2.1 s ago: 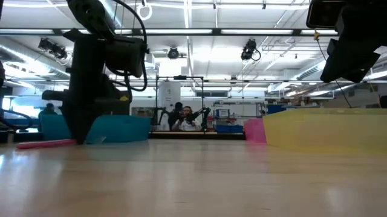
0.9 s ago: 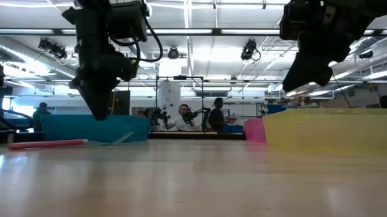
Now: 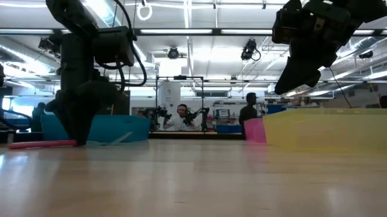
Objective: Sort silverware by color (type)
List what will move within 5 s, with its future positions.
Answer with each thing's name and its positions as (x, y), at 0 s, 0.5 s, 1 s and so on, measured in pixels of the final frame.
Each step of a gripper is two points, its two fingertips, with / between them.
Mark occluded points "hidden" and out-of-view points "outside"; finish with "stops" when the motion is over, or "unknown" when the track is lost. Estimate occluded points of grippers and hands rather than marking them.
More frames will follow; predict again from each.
fork with pink handle: (71, 142) (73, 135) (55, 141) (53, 142) (53, 142) (53, 142) (55, 136) (53, 142) (52, 142) (51, 142) (48, 138)
robot's left gripper: (76, 146)/(81, 146) (82, 138)/(82, 138) (97, 86)/(97, 86) (80, 118)/(81, 118) (67, 141)/(71, 140) (62, 152)/(65, 154) (76, 138)/(76, 138) (80, 111)/(80, 111) (80, 127)/(83, 127) (72, 144)/(75, 145) (70, 150)/(70, 150)
robot's right gripper: (277, 90)/(277, 92) (278, 90)/(277, 93) (287, 93)/(286, 96) (295, 88)/(295, 92) (290, 89)/(289, 92) stops

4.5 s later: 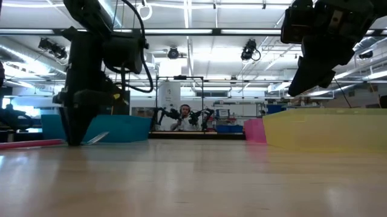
fork with pink handle: (51, 142) (48, 138) (46, 135) hidden hidden hidden hidden hidden hidden hidden hidden
robot's left gripper: (72, 144)/(75, 145) (70, 150)/(70, 150) (63, 130)/(63, 130) (100, 86)/(100, 86) (106, 77)/(106, 77) (95, 104)/(95, 104) (119, 52)/(120, 51) (105, 31)/(105, 30) (93, 61)/(92, 60) (86, 72)/(84, 71) (78, 70)/(76, 69)
robot's right gripper: (291, 91)/(291, 94) (291, 91)/(291, 94) (291, 91)/(290, 94) (290, 90)/(289, 93) (290, 90)/(289, 93) (288, 90)/(288, 93) (278, 23)/(274, 29) outside outside outside outside

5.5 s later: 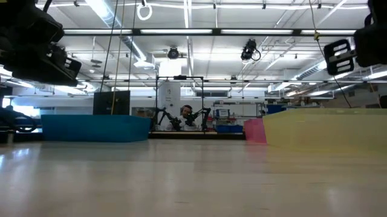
robot's left gripper: (74, 81)/(72, 80) (73, 83)/(70, 83) (77, 60)/(74, 59) (89, 46)/(88, 45) (91, 47)/(89, 46) (90, 47)/(89, 46) (95, 44)/(93, 43) stops
robot's right gripper: (383, 27)/(369, 33) (350, 46)/(341, 49) (351, 2)/(341, 8) outside outside stops

